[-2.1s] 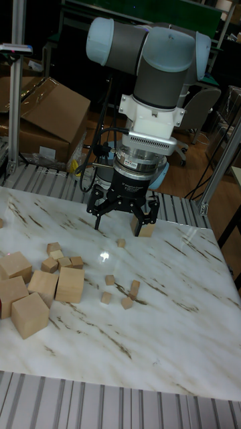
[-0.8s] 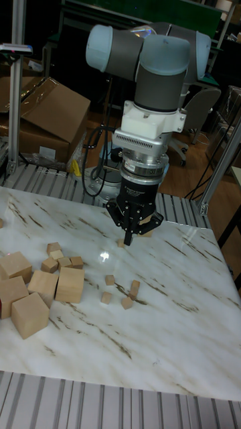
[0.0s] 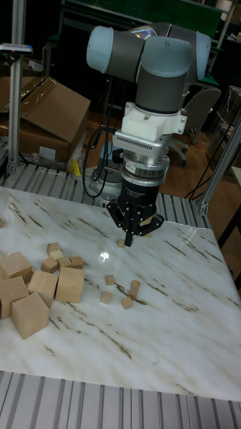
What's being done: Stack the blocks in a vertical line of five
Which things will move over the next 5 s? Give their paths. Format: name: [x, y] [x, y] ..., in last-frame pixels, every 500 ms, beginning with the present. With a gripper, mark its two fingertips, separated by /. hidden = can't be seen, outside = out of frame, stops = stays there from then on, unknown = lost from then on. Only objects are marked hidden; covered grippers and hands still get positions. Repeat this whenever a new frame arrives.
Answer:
black robot gripper: [127, 245]/[128, 245] [127, 245]/[128, 246] [127, 245]/[128, 246] [127, 246]/[128, 246] [125, 246]/[127, 246] [122, 244]/[124, 245] [119, 244]/[121, 244] [116, 244]/[118, 244] [106, 241]/[107, 241] [100, 237]/[102, 238] [95, 235]/[97, 236]

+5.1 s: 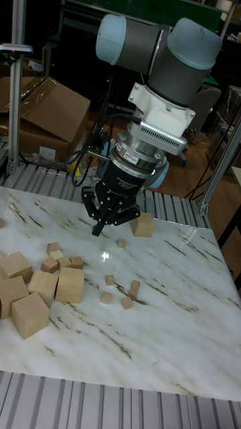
black robot gripper: [95, 234]/[96, 235] [93, 235]/[95, 236] [101, 238]/[103, 238] [111, 242]/[113, 242] [121, 246]/[123, 247] [124, 248]/[126, 249] [127, 250]/[128, 251] stops

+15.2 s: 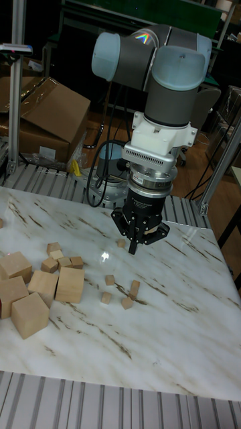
black robot gripper: [131, 253]/[132, 253] [131, 253]/[132, 253] [131, 253]/[132, 253] [131, 253]/[132, 254] [131, 253]/[132, 254] [133, 254]/[135, 255] [135, 255]/[137, 256] [138, 257]/[140, 257] [143, 259]/[144, 260] [136, 258]/[138, 258] [135, 257]/[137, 258]

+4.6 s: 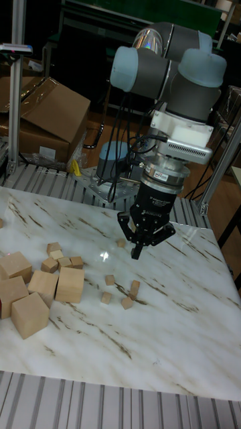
black robot gripper: [134, 257]/[136, 258] [135, 257]/[137, 258] [137, 257]/[138, 258] [137, 253]/[138, 254] [135, 244]/[137, 244] [134, 234]/[136, 235] [131, 232]/[132, 233] [129, 230]/[130, 231] [131, 231]/[133, 231] [138, 233]/[139, 233] [141, 234]/[143, 234]

